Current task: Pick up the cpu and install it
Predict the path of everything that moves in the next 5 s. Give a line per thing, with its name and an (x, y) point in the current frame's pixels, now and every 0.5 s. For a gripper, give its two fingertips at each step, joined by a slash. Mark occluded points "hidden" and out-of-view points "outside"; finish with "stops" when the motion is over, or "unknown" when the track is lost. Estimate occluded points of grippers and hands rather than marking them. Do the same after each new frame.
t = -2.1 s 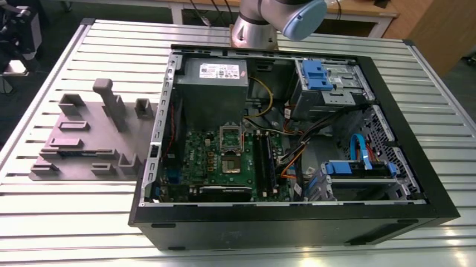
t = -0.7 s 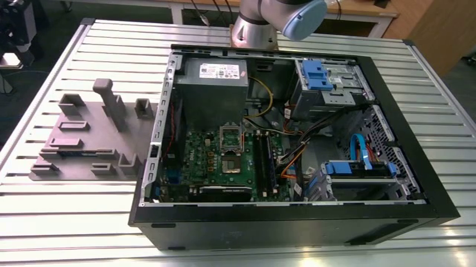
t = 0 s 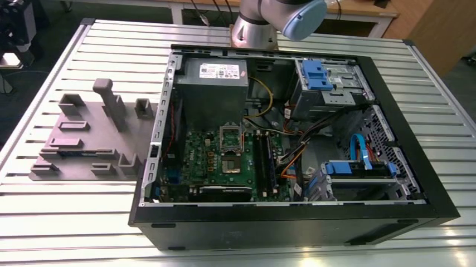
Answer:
square silver CPU chip: (10, 60) (13, 61) (17, 61) (24, 61) (32, 62) (38, 62) (43, 62) (47, 62) (51, 62) (55, 62) (58, 62)
gripper: (27, 68)/(0, 68) (30, 68)/(3, 68) (35, 68)/(8, 68) (42, 69)/(16, 68) (49, 69)/(23, 68) (56, 69)/(30, 68) (62, 69)/(36, 68) (65, 69)/(39, 69) (68, 69)/(43, 69) (71, 69)/(46, 69) (74, 69)/(48, 69)

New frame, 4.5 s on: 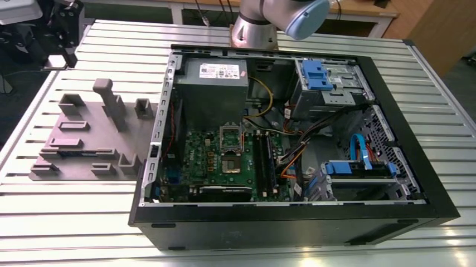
square silver CPU chip: (55, 62) (58, 62) (61, 62) (63, 63) (66, 63) (69, 63) (73, 63) (77, 64) (80, 64) (84, 64) (87, 64)
gripper: (71, 69)/(46, 69) (74, 69)/(48, 69) (77, 69)/(51, 69) (80, 69)/(54, 69) (82, 69)/(57, 69) (86, 69)/(60, 69) (89, 69)/(64, 69) (93, 69)/(67, 69) (97, 70)/(71, 69) (100, 70)/(75, 69) (103, 70)/(78, 69)

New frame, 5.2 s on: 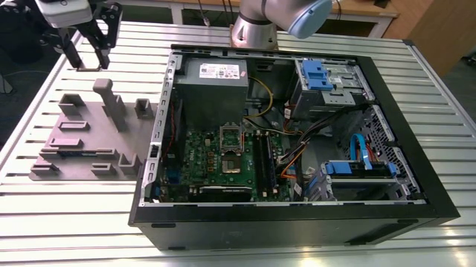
square silver CPU chip: (88, 64) (95, 64) (101, 65) (107, 65) (114, 65) (117, 66) (118, 67) (118, 70) (126, 70) (135, 70) (144, 71)
gripper: (104, 70)/(79, 69) (108, 70)/(82, 69) (113, 70)/(88, 69) (121, 70)/(96, 70) (129, 70)/(104, 70) (133, 70)/(108, 70) (133, 72)/(108, 72) (133, 74)/(108, 74) (140, 75)/(115, 74) (150, 75)/(125, 74) (158, 75)/(134, 75)

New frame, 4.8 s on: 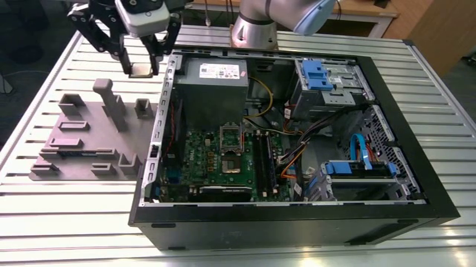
square silver CPU chip: (141, 70) (148, 71) (155, 73) (159, 75) (163, 77) (168, 79) (173, 81) (183, 81) (192, 81) (202, 81) (207, 84)
gripper: (155, 75)/(131, 75) (162, 76)/(138, 75) (171, 76)/(147, 76) (175, 78)/(151, 78) (176, 83)/(151, 82) (178, 85)/(153, 84) (187, 85)/(163, 85) (197, 85)/(172, 85) (207, 85)/(182, 85) (218, 85)/(194, 85) (221, 88)/(197, 87)

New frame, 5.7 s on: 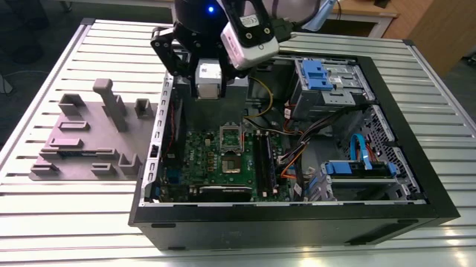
square silver CPU chip: (207, 92) (214, 92) (221, 93) (228, 93) (232, 93) (236, 93) (237, 93) (237, 94) (237, 96) (237, 99) (237, 103)
gripper: (222, 95)/(197, 95) (227, 96)/(202, 96) (236, 96)/(212, 96) (241, 96)/(217, 96) (248, 96)/(224, 96) (250, 96)/(226, 96) (250, 96)/(226, 96) (250, 96)/(226, 96) (250, 99)/(226, 98) (251, 104)/(227, 103) (251, 108)/(227, 107)

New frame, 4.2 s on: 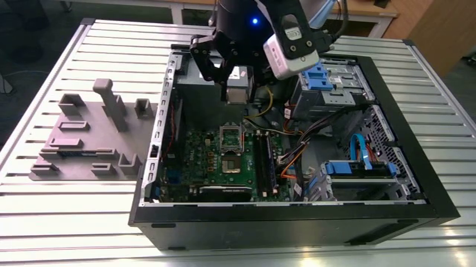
square silver CPU chip: (237, 97) (237, 101) (237, 104) (237, 105) (237, 105) (237, 105) (237, 107) (237, 110) (236, 112) (236, 115) (236, 118)
gripper: (250, 100)/(227, 100) (251, 106)/(227, 105) (251, 108)/(227, 107) (251, 108)/(227, 107) (251, 108)/(227, 107) (251, 108)/(227, 108) (250, 111)/(227, 110) (250, 112)/(227, 112) (250, 115)/(227, 114) (249, 118)/(227, 117) (249, 121)/(227, 121)

